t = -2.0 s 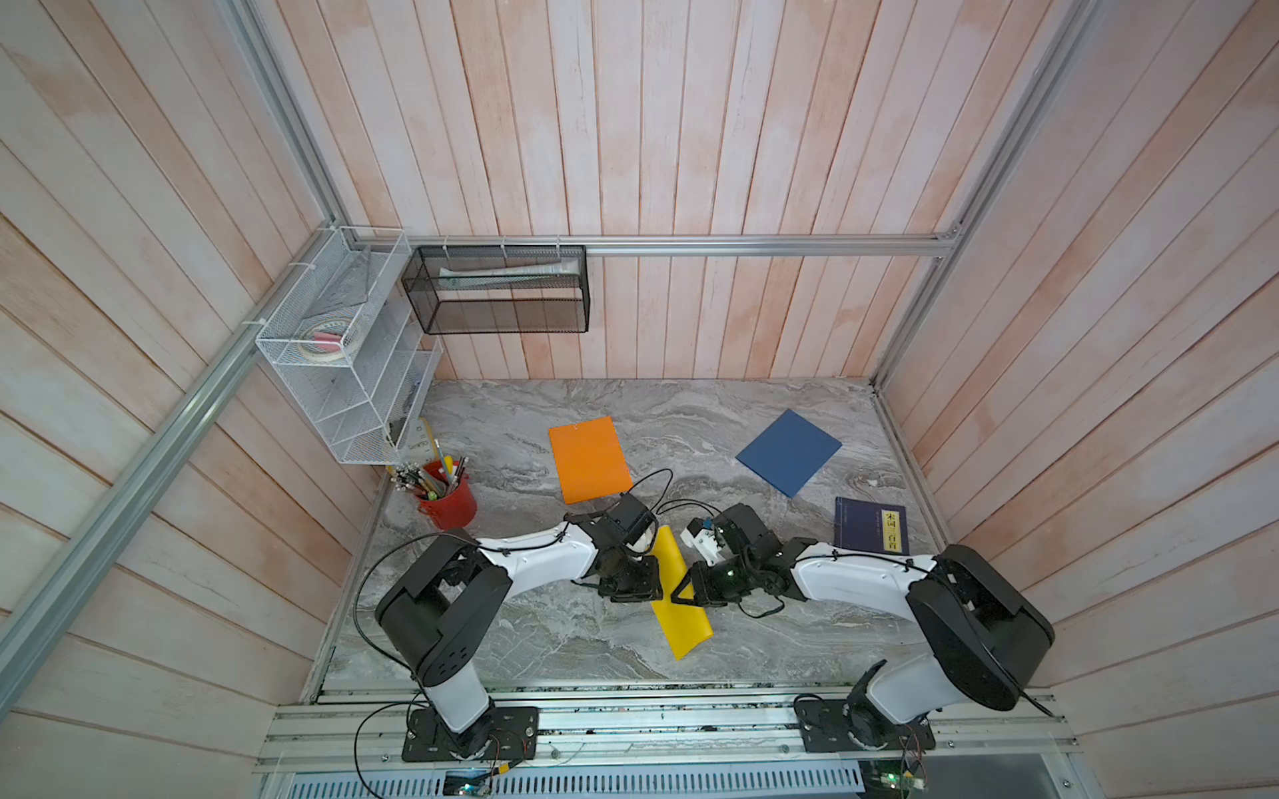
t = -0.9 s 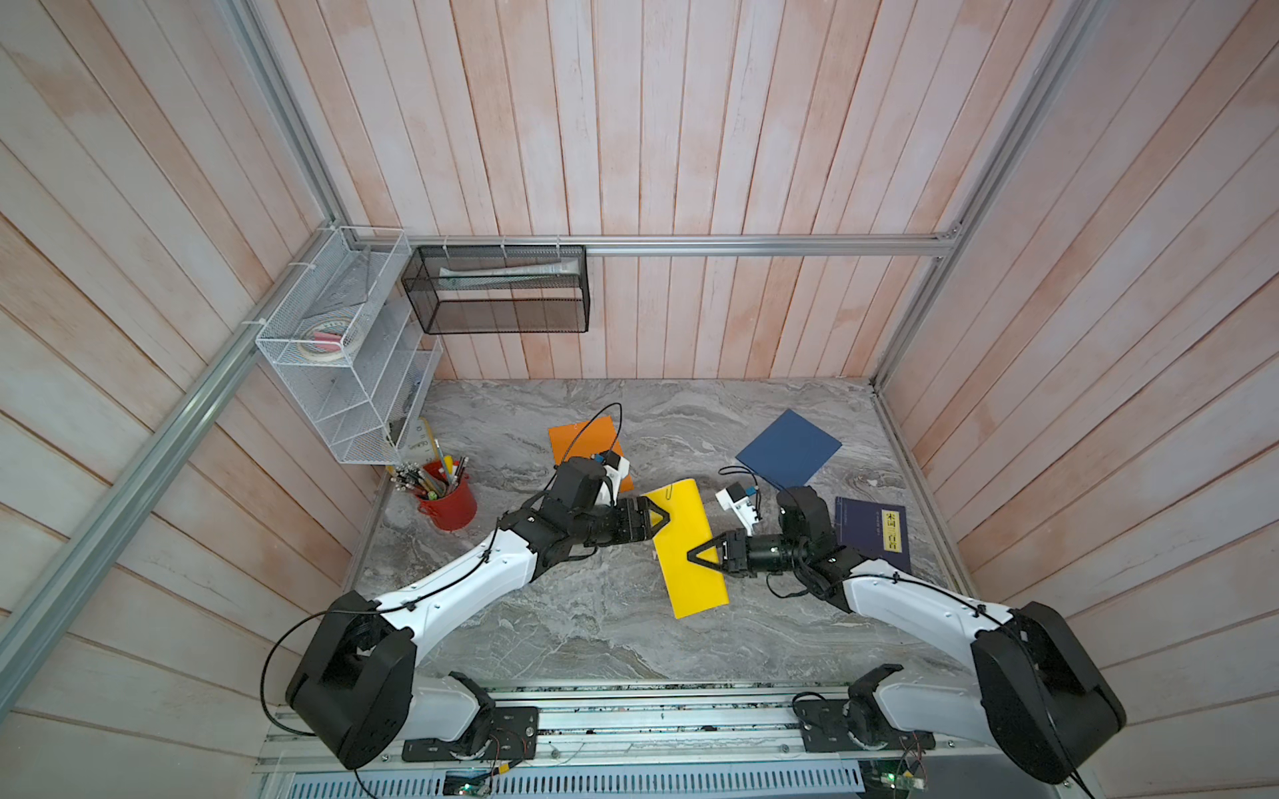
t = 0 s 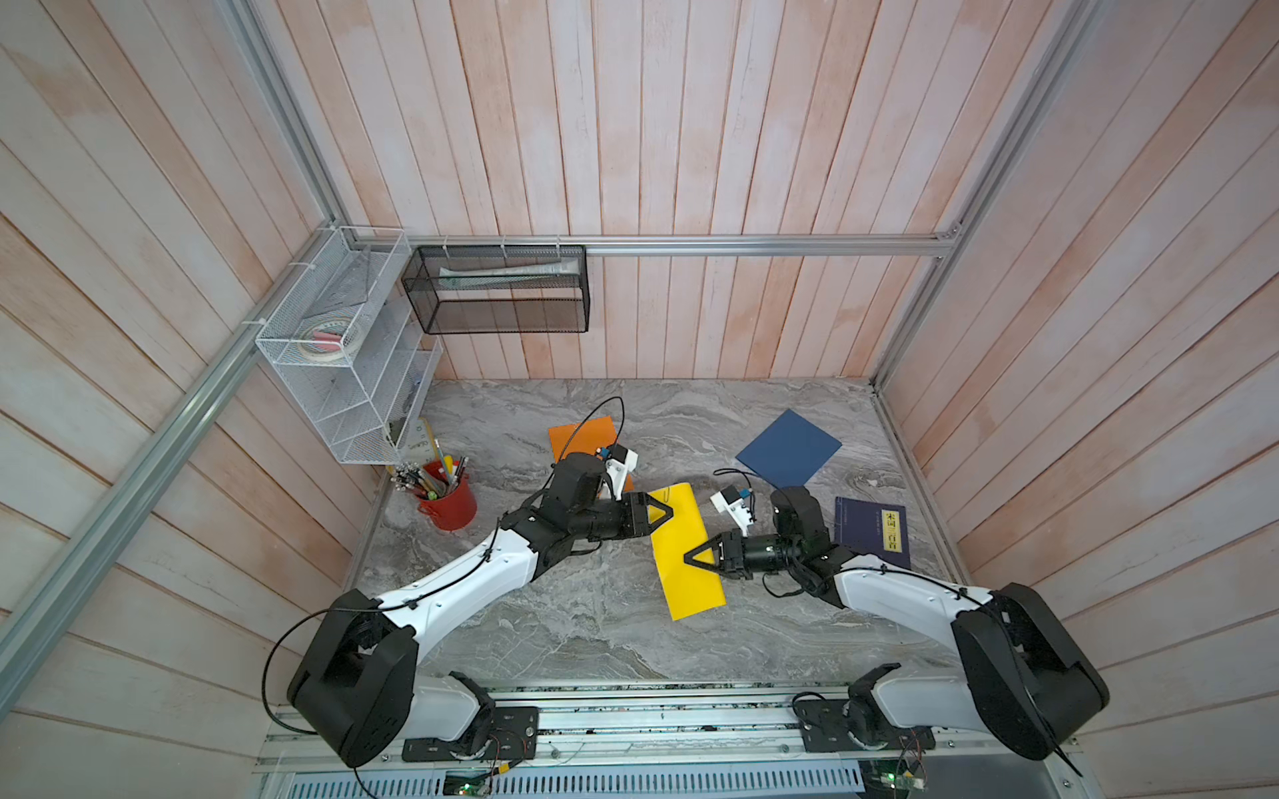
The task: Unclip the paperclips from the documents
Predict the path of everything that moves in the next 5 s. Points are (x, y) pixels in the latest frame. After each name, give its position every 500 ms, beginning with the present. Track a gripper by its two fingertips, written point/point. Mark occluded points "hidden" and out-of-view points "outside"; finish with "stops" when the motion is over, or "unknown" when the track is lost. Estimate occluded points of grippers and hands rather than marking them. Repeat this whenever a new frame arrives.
yellow paper document: (685, 551) (684, 551) (683, 551) (681, 551) (668, 551) (656, 561) (659, 567) (659, 571) stops
green paperclip: (668, 493) (666, 493) (665, 492) (664, 491) (666, 497) (669, 511) (674, 519) stops
pale paperclip: (701, 521) (700, 521) (699, 521) (697, 521) (706, 521) (693, 536) (699, 547) (701, 555) stops
teal paperclip: (715, 577) (714, 578) (713, 579) (712, 579) (697, 566) (680, 571) (685, 581) (683, 589) stops
robot's left gripper: (657, 516)/(672, 513) (663, 521)/(673, 519) (667, 519)/(668, 519) (665, 520)/(666, 520) (657, 526)/(657, 526) (655, 542)/(655, 542) (658, 549)/(658, 549) stops
robot's right gripper: (685, 558)/(687, 560) (682, 556)/(684, 558) (680, 557)/(683, 559) (685, 558)/(695, 563) (699, 541)/(714, 539) (703, 525)/(716, 512) (686, 507)/(690, 487) (674, 523)/(673, 506) (672, 526)/(671, 519) stops

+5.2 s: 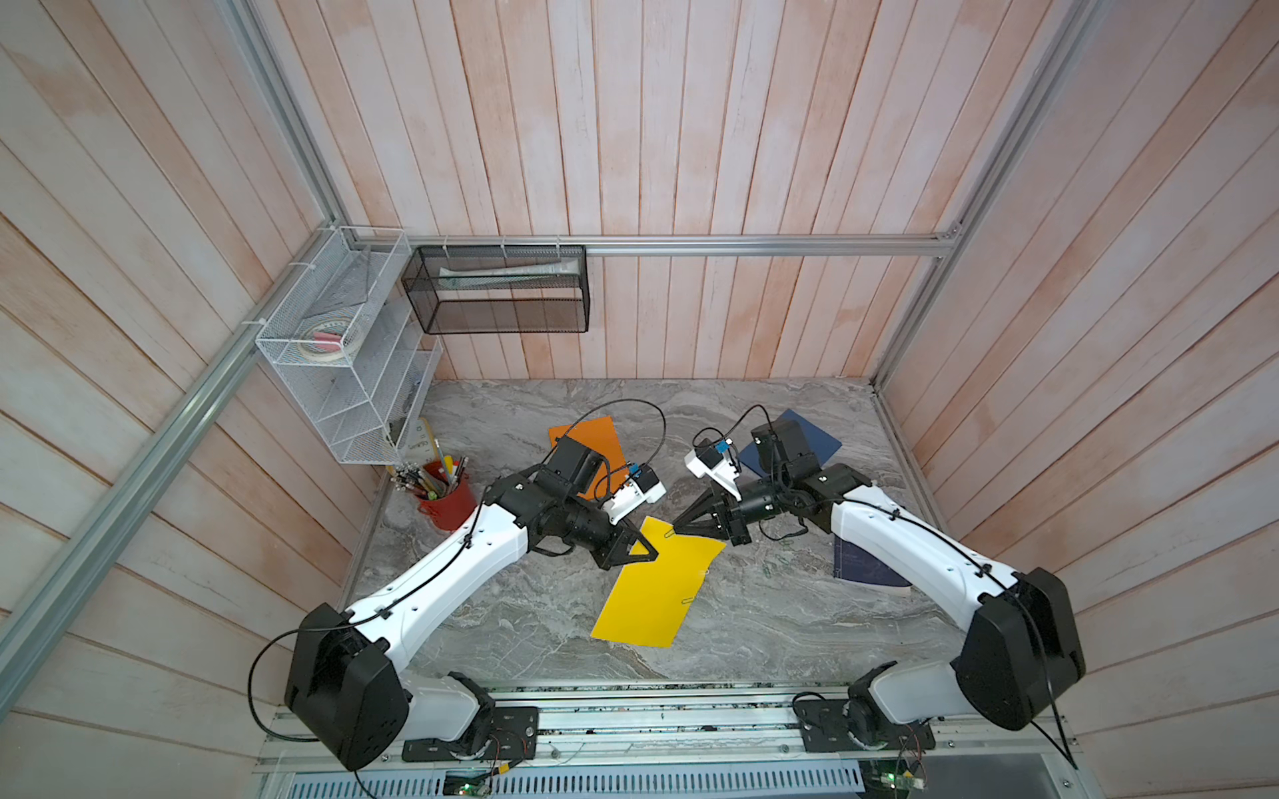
yellow paper document: (658, 583) (658, 582) (657, 579) (655, 579) (653, 576) (651, 573) (649, 571) (649, 570) (651, 567) (656, 543) (666, 528)
green paperclip: (674, 529) (674, 527) (674, 525) (680, 521) (704, 521) (727, 521) (748, 529) (765, 549) (773, 564) stops
pale paperclip: (705, 565) (705, 565) (705, 565) (703, 563) (701, 560) (699, 557) (697, 555) (697, 554) (699, 549) (703, 523) (711, 509)
teal paperclip: (687, 601) (687, 601) (687, 599) (685, 597) (681, 594) (678, 591) (675, 588) (675, 586) (677, 581) (682, 555) (693, 540)
robot's left gripper: (655, 557)/(655, 557) (654, 557)/(655, 558) (655, 556)/(655, 556) (654, 557)/(654, 557) (653, 557)/(653, 557) (652, 557)/(652, 557) (652, 556)/(652, 556) (652, 554)/(652, 554) (652, 551)/(653, 551) (653, 529)/(654, 529) (659, 509)/(659, 510)
robot's right gripper: (675, 529)/(674, 527) (675, 528)/(675, 527) (676, 526)/(676, 524) (679, 521)/(679, 520) (684, 512)/(684, 511) (715, 505)/(715, 505) (762, 538)/(762, 538) (777, 559)/(778, 559) (779, 555)/(789, 560) (732, 516)/(747, 510) (714, 517)/(719, 500)

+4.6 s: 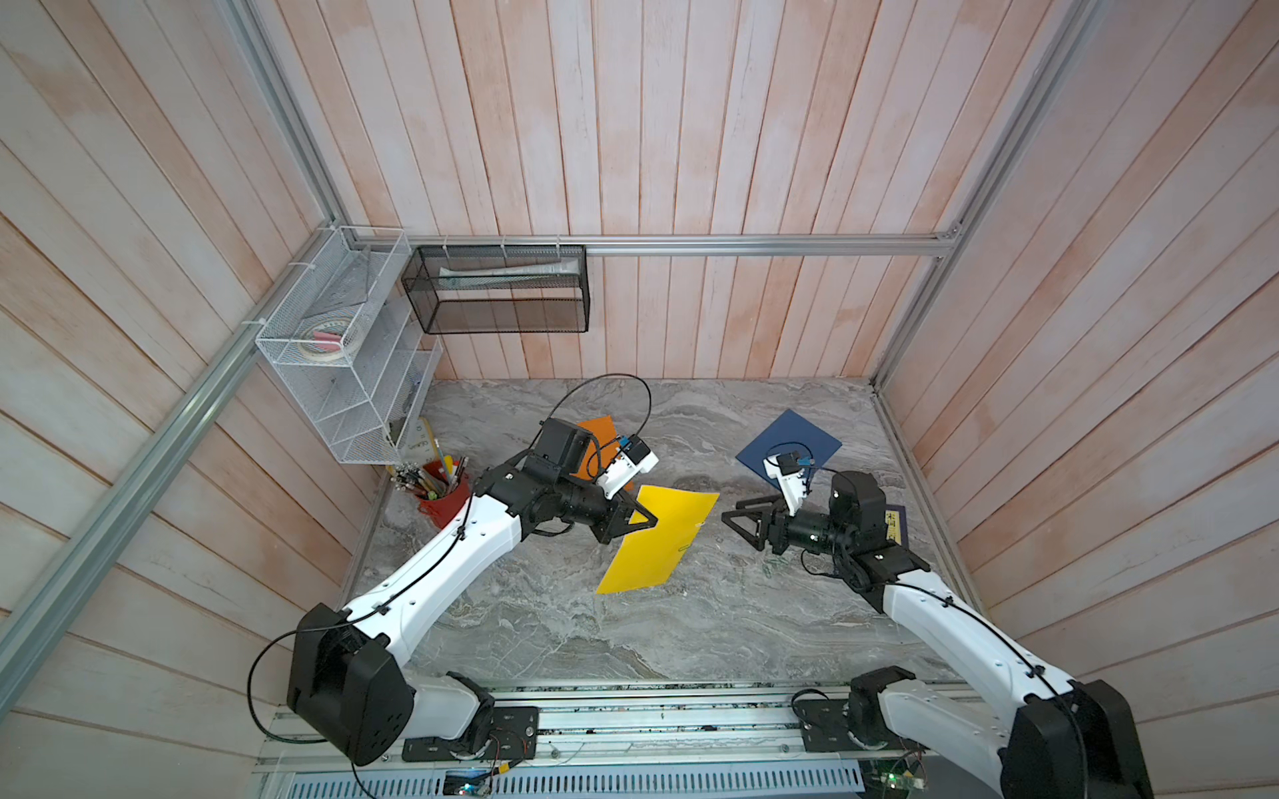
robot's right gripper: (724, 515)/(737, 506) (712, 516)/(715, 498) (707, 507)/(706, 502) (706, 504)/(705, 503) (701, 505)/(701, 505) (707, 511)/(705, 503) (709, 516)/(707, 510) stops

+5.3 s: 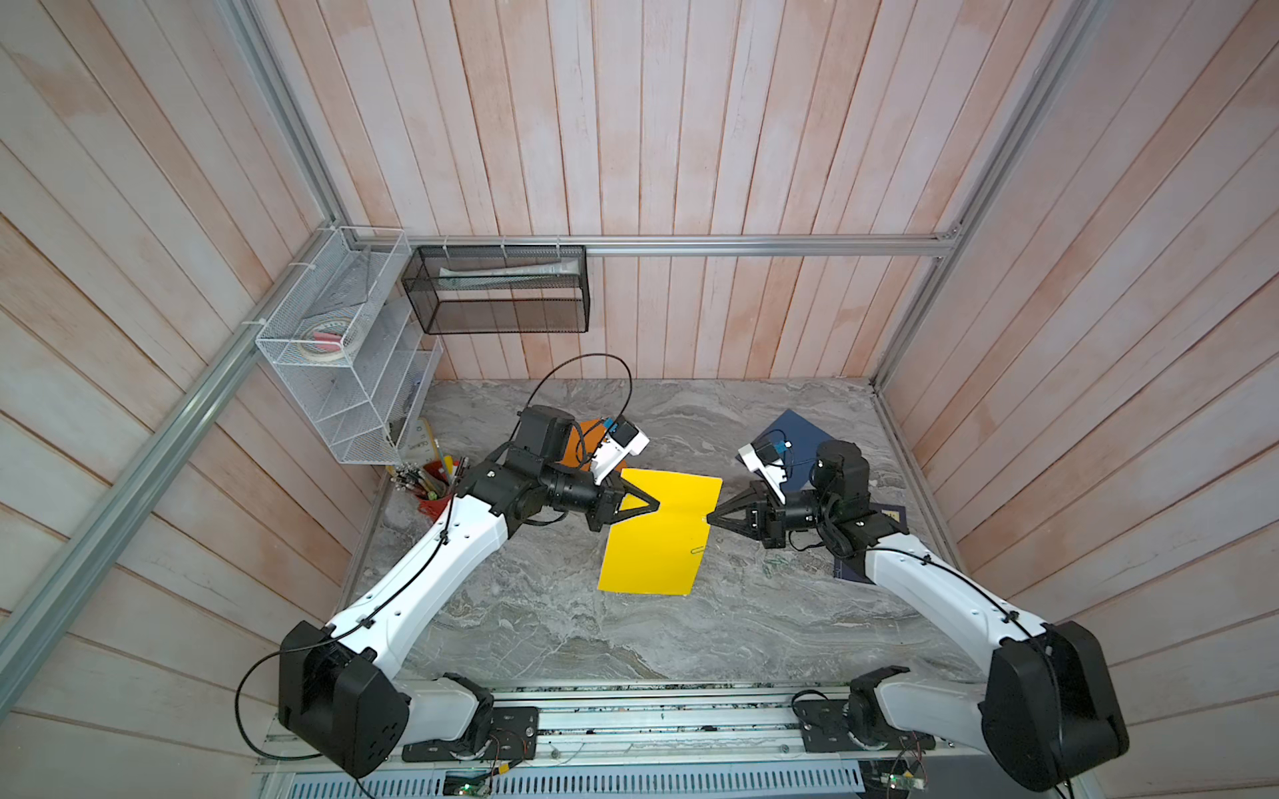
pale paperclip: (707, 515) (705, 517) (711, 506) (719, 500) (747, 520) (766, 549) (771, 566) stops
robot's right gripper: (709, 517)/(709, 517) (710, 517)/(710, 515) (716, 508)/(716, 508) (725, 501)/(725, 501) (756, 516)/(756, 516) (773, 551)/(773, 551) (775, 566)/(776, 567) (777, 570)/(784, 574) (771, 550)/(783, 555) (736, 524)/(749, 521) (716, 522)/(722, 507)

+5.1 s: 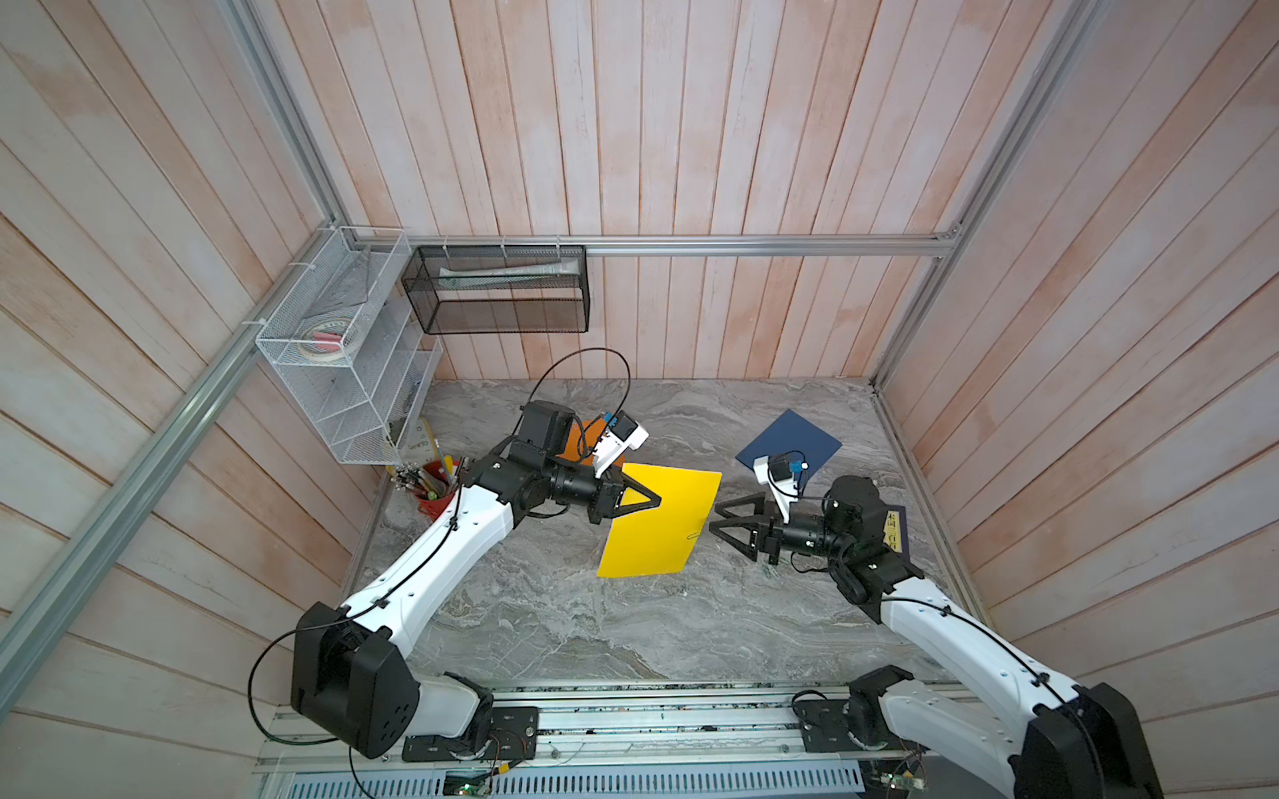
yellow paper document: (659, 519) (669, 519) (672, 524) (682, 516) stops
teal paperclip: (693, 533) (702, 536) (707, 545) (715, 540) (721, 530) stops
robot's right gripper: (711, 525)/(716, 509) (698, 527)/(699, 511) (697, 521)/(697, 520) (706, 510)/(706, 509) (713, 499)/(713, 498) (714, 497)/(714, 497) (715, 520)/(712, 510) stops

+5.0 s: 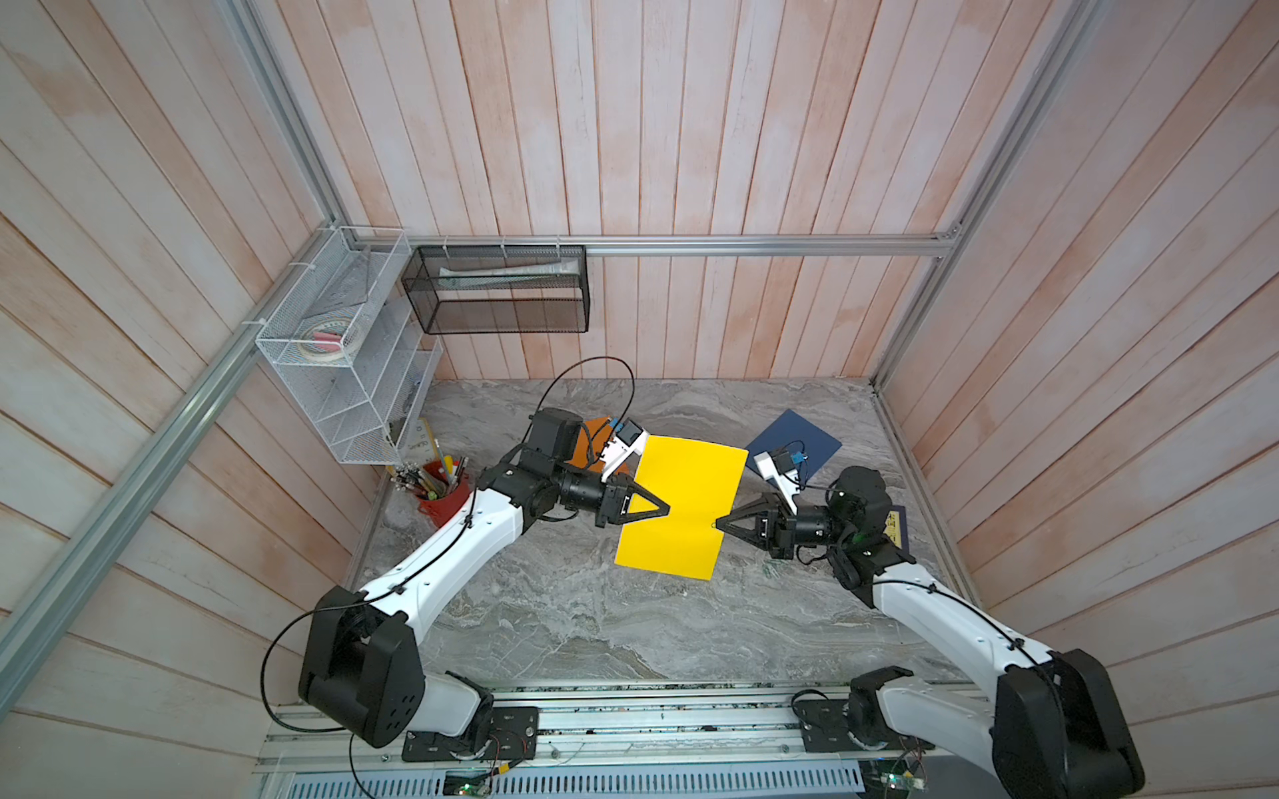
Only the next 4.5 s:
teal paperclip: (715, 523) (718, 521) (722, 520) (732, 525) (748, 543) (764, 562) (772, 573) stops
robot's right gripper: (718, 522)/(718, 521) (722, 521)/(722, 520) (728, 519)/(728, 518) (746, 513)/(746, 512) (771, 541)/(772, 542) (778, 563)/(781, 564) (780, 572)/(786, 576) (764, 533)/(773, 538) (735, 520)/(738, 511) (716, 520)/(716, 507)

